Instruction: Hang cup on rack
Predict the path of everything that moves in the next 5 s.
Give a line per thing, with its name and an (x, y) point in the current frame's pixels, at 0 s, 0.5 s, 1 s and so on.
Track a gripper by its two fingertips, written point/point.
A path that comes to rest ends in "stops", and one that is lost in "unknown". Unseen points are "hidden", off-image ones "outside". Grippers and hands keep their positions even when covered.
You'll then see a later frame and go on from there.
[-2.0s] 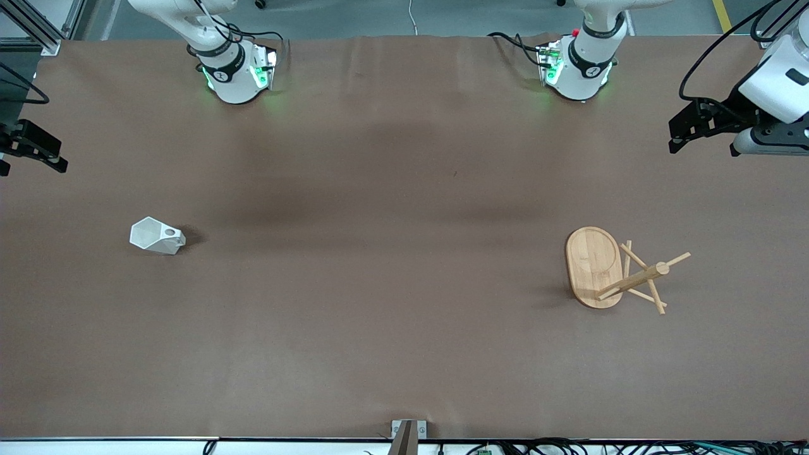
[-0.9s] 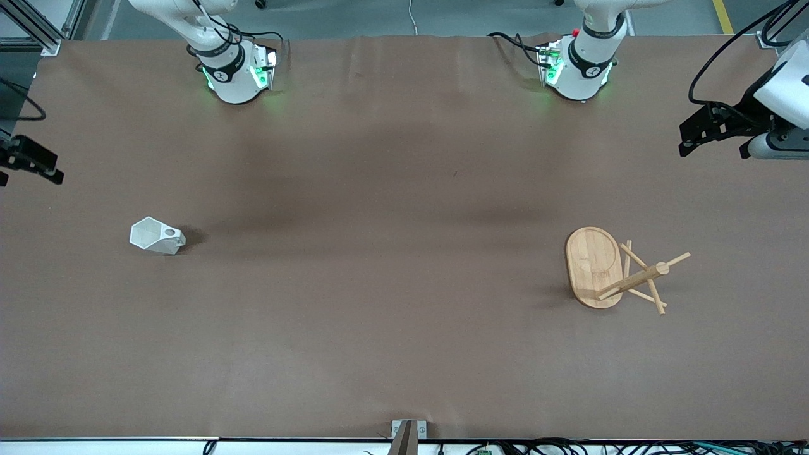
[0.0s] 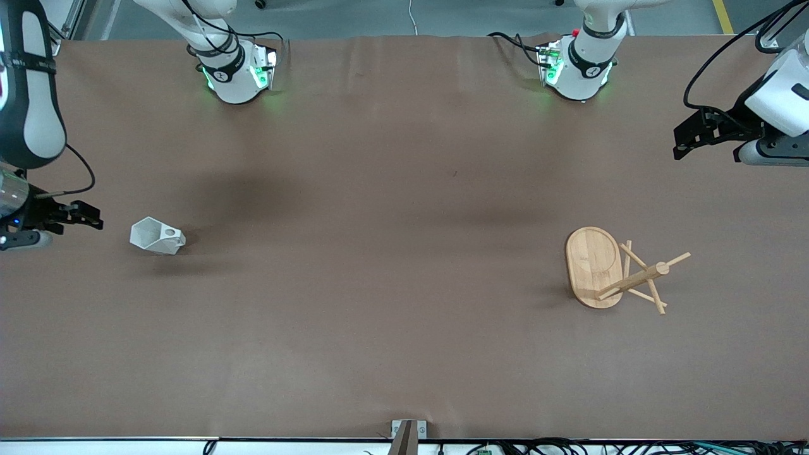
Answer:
white faceted cup: (157, 235) (157, 235) (157, 235) (160, 234) (156, 232) (162, 226) (222, 214) (274, 195) (327, 175) (370, 153) (377, 136)
robot's left gripper: (678, 155)/(733, 157) (677, 155)/(732, 157) (675, 150)/(730, 152) (655, 146)/(709, 150) (648, 146)/(701, 151) (648, 147)/(701, 153) (645, 155)/(697, 160) (616, 148)/(668, 158) (478, 113)/(519, 142) (406, 102)/(431, 139) (392, 104)/(414, 142)
robot's right gripper: (63, 230)/(99, 225) (94, 237)/(125, 232) (114, 239)/(141, 235) (139, 237)/(145, 236) (129, 234)/(130, 233) (144, 230)/(145, 230) (218, 220)/(218, 219) (282, 199)/(282, 198) (326, 185)/(326, 184) (359, 162)/(359, 161) (367, 145)/(367, 145)

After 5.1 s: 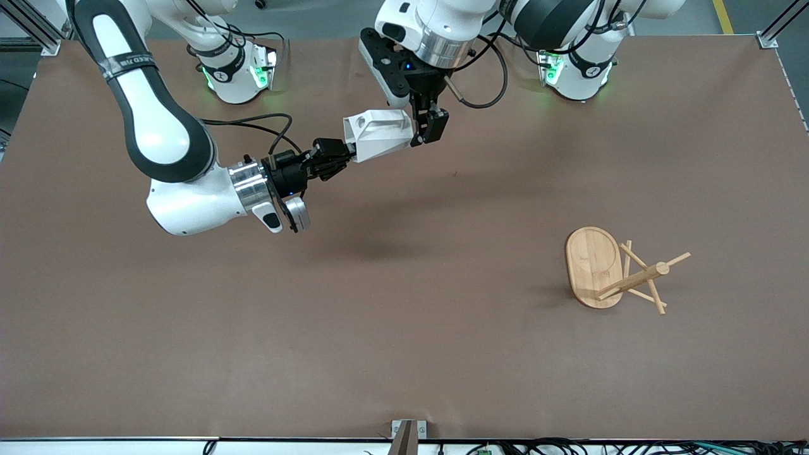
white faceted cup: (378, 134) (378, 130) (377, 129) (386, 141) (430, 183) (491, 216) (546, 222) (583, 222) (580, 221) (581, 229) (581, 236)
robot's left gripper: (392, 105)/(414, 143) (391, 110)/(410, 144) (390, 113)/(405, 141) (397, 123)/(414, 151) (431, 155)/(452, 182) (485, 196)/(519, 213) (532, 191)/(569, 200) (569, 195)/(604, 202) (558, 201)/(589, 207) (561, 206)/(590, 214) (572, 214)/(600, 224)
robot's right gripper: (368, 145)/(368, 144) (369, 140)/(370, 139) (369, 139)/(370, 137) (353, 149)/(357, 131) (281, 202)/(302, 182) (143, 226)/(179, 214) (17, 193)/(69, 184) outside/(47, 164) outside/(51, 168) (7, 168)/(61, 168) (8, 161)/(62, 160)

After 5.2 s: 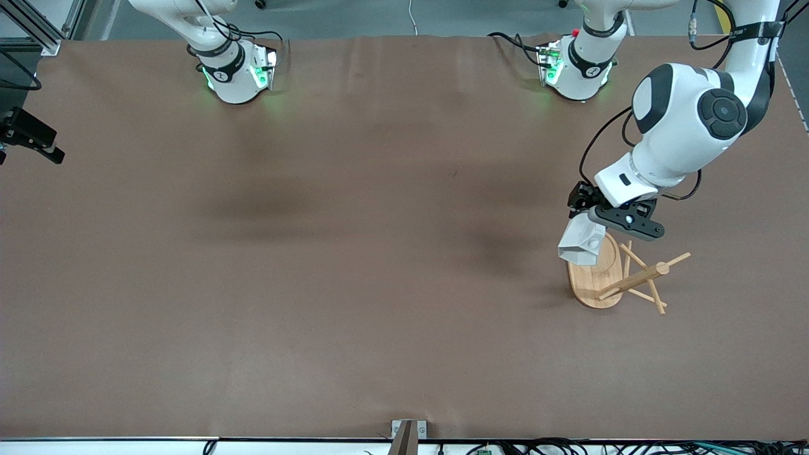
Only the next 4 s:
white faceted cup: (582, 239) (592, 244) (599, 247) (606, 249) (612, 255) (618, 261) (619, 270) stops
robot's left gripper: (573, 215)/(601, 225) (583, 218)/(612, 229) (588, 224)/(617, 233) (595, 225)/(623, 235) (602, 230)/(630, 241) (607, 234)/(641, 246) (613, 234)/(654, 246) (629, 204)/(673, 213) (674, 171)/(728, 177)

